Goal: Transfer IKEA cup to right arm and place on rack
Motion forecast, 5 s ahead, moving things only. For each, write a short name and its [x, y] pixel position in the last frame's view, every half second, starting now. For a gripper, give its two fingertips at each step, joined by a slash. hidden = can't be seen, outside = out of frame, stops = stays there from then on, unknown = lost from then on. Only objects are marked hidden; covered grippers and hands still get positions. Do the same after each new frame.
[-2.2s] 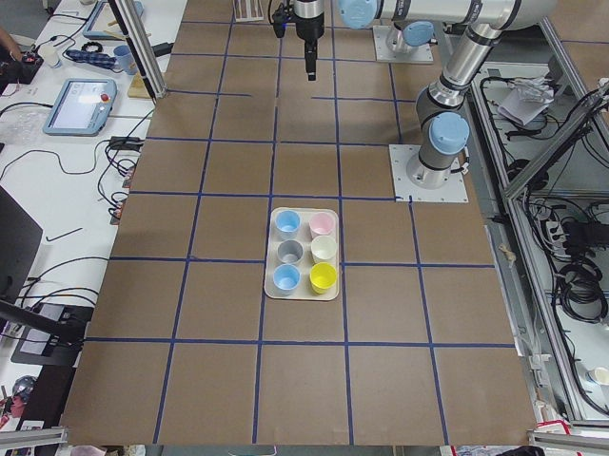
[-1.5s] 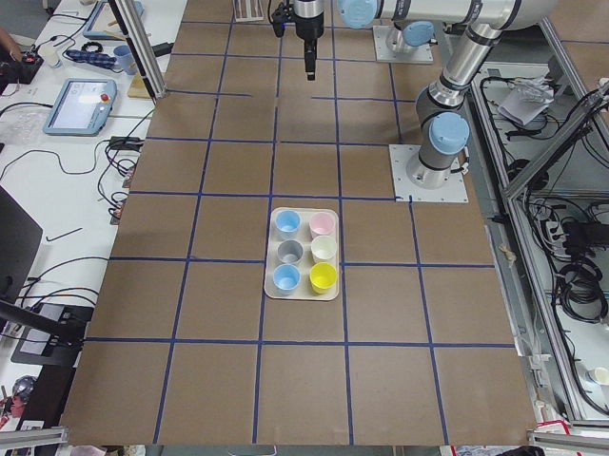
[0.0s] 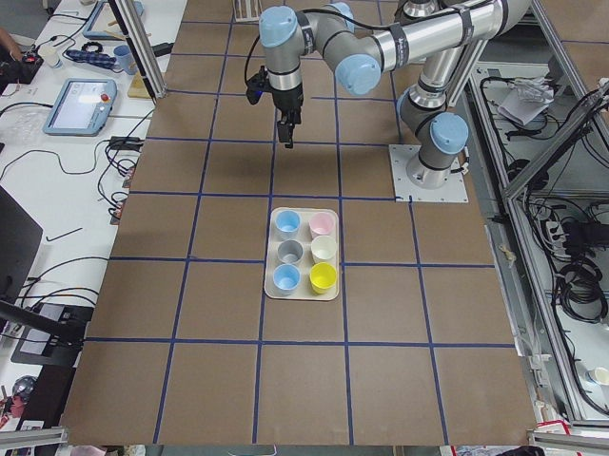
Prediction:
light blue cup: [287, 225] [287, 225] [288, 225] [288, 225] [288, 224] [286, 215] [283, 203] [280, 176] [276, 117] [274, 82] hidden
robot's left gripper: [291, 147]/[298, 125] [283, 198]/[295, 175] [273, 224]/[286, 202] [270, 235]/[283, 216] [275, 238]/[287, 219] [281, 239]/[288, 227] [283, 227]/[283, 226] [271, 188]/[271, 187] [265, 125]/[265, 124] [274, 65]/[274, 64] [281, 6]/[281, 5]

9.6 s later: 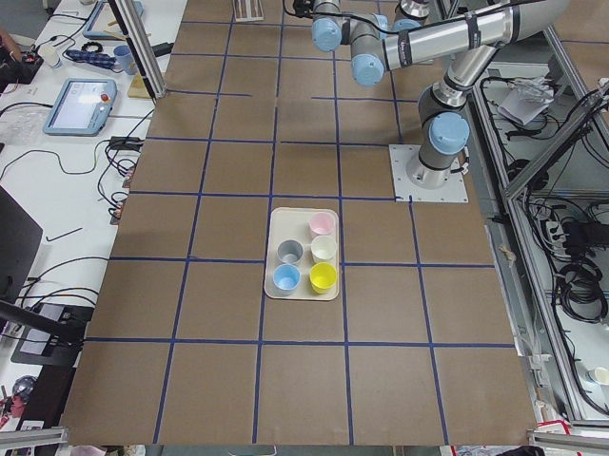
robot's left gripper: outside outside outside outside outside [319, 7]/outside [308, 40]/[301, 11] [304, 76]/[297, 50] [313, 90]/[310, 71] stops

